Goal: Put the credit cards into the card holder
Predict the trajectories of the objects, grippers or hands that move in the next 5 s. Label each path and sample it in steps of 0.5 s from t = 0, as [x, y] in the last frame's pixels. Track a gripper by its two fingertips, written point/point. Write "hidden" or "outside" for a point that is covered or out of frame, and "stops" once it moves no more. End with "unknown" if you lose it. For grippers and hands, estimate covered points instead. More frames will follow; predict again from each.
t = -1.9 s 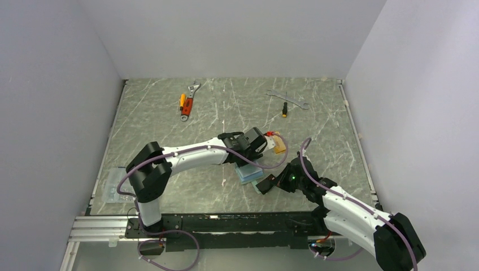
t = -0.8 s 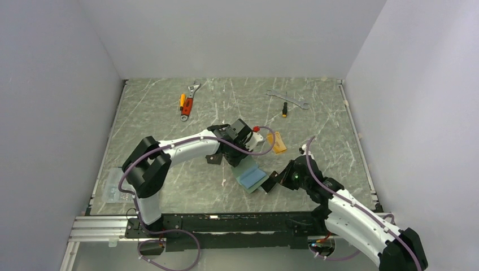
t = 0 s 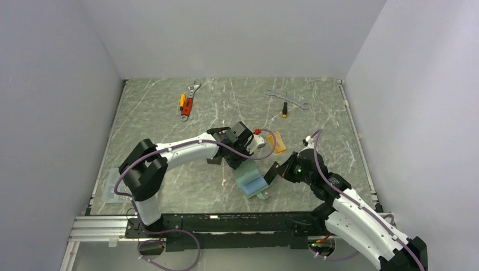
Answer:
blue-green card holder: [250, 180] [251, 181] [249, 181] [248, 183] [246, 184] [245, 184] [243, 181] stops
black credit card: [272, 173] [263, 173] [256, 174] [252, 178] [248, 179] [247, 179] [251, 175] [258, 181] stops
robot's right gripper: [276, 169]/[277, 169] [267, 172]/[267, 173] [260, 170]/[260, 170] [256, 174]/[256, 174] [252, 175]/[252, 175] [252, 175]/[252, 175] [254, 171]/[255, 171] [261, 177]/[262, 177] stops

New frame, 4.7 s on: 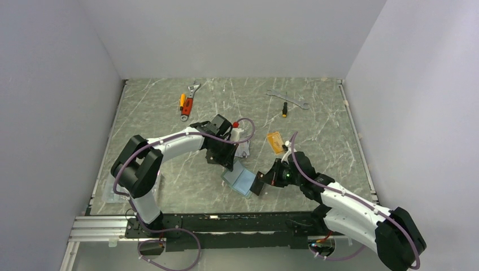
black credit card: [257, 183] [257, 181] [256, 178] [254, 177] [251, 171] [244, 181] [245, 182] [247, 183] [245, 186] stops
robot's left gripper: [232, 170]/[232, 170] [233, 170]/[233, 170] [233, 171]/[233, 171] [233, 171]/[233, 171] [233, 171]/[233, 171] [228, 169]/[231, 170] [228, 174]/[229, 175] [232, 179]/[232, 179] [226, 174]/[231, 175] [217, 159]/[227, 161] [229, 160]/[236, 161]
robot's right gripper: [262, 179]/[262, 179] [262, 176]/[262, 176] [260, 174]/[260, 174] [260, 176]/[260, 176] [255, 167]/[255, 167] [246, 176]/[246, 177] [244, 179]/[244, 179] [250, 176]/[250, 176] [245, 182]/[245, 182] stops

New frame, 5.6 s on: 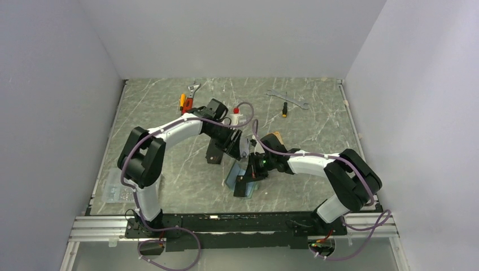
robot's left gripper: [235, 156]/[240, 159] [233, 165]/[235, 166] [226, 175]/[227, 176] [227, 179]/[227, 179] [229, 175]/[229, 175] [229, 175]/[229, 175] [223, 172]/[229, 174] [223, 178]/[226, 179] stops
robot's right gripper: [242, 181]/[243, 181] [242, 181]/[242, 181] [245, 180]/[245, 180] [244, 175]/[245, 175] [249, 170]/[249, 170] [249, 177]/[249, 177] [249, 178]/[249, 178] [250, 178]/[250, 178] [250, 175]/[250, 175] [248, 176]/[248, 176] [247, 173]/[247, 173]

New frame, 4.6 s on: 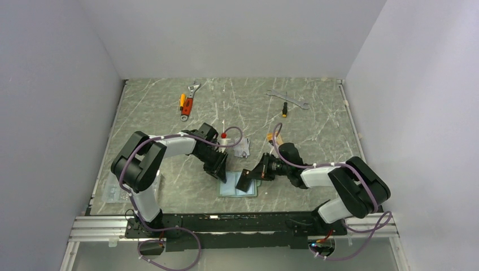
black credit card: [244, 180] [243, 180] [242, 181] [241, 182] [240, 183] [238, 185] [236, 185] [234, 185] stops
robot's right gripper: [247, 175]/[248, 175] [246, 174]/[246, 174] [244, 177]/[244, 177] [243, 177]/[244, 177] [244, 178]/[244, 178] [240, 180]/[241, 180] [238, 180]/[239, 180] [236, 180]/[237, 180] [231, 178]/[236, 178] [233, 173]/[242, 173] [241, 182]/[241, 182]

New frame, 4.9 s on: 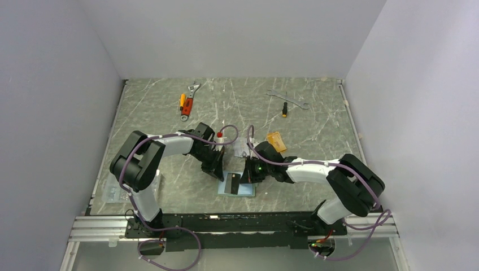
robot's left gripper: [223, 180]/[223, 180] [222, 179]/[224, 180] [221, 180]/[225, 180] [221, 180]/[225, 180] [216, 169]/[221, 170] [212, 173]/[214, 174] [215, 175]/[217, 176] [211, 173]/[215, 175] [215, 138]/[223, 143] [228, 137]/[236, 142] [232, 136]/[239, 144]
robot's right gripper: [240, 181]/[241, 181] [238, 182]/[238, 182] [234, 182]/[234, 181] [232, 179]/[232, 179] [234, 177]/[234, 177] [234, 177]/[234, 176] [230, 176]/[230, 175] [234, 166]/[236, 166] [249, 145]/[261, 146] [247, 145]/[257, 148] [247, 143]/[254, 146]

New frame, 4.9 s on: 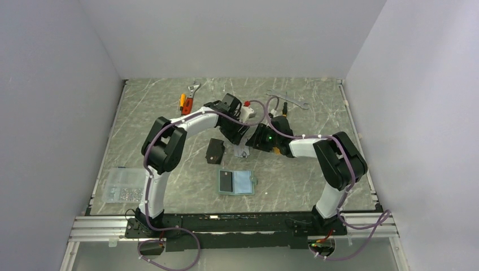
silver credit card: [242, 147] [242, 148] [243, 150] [243, 152] [242, 151] [242, 146] [242, 141] [240, 133] [235, 132] [236, 133] [249, 153]
robot's left gripper: [232, 137]/[239, 144] [235, 137]/[242, 146] [237, 140]/[243, 148] [238, 141]/[244, 149] [232, 140]/[244, 151] [225, 130]/[237, 136] [232, 144]/[239, 143] [234, 139]/[237, 137] [234, 136]/[234, 136] [234, 135]/[234, 135] [223, 156]/[227, 157]
robot's right gripper: [247, 144]/[253, 146] [248, 145]/[253, 148] [248, 149]/[251, 151] [249, 153]/[250, 153] [249, 151]/[249, 151] [249, 148]/[249, 149] [249, 140]/[249, 140] [243, 133]/[243, 133] [239, 133]/[240, 133] [236, 131]/[236, 131] [250, 158]/[250, 158]

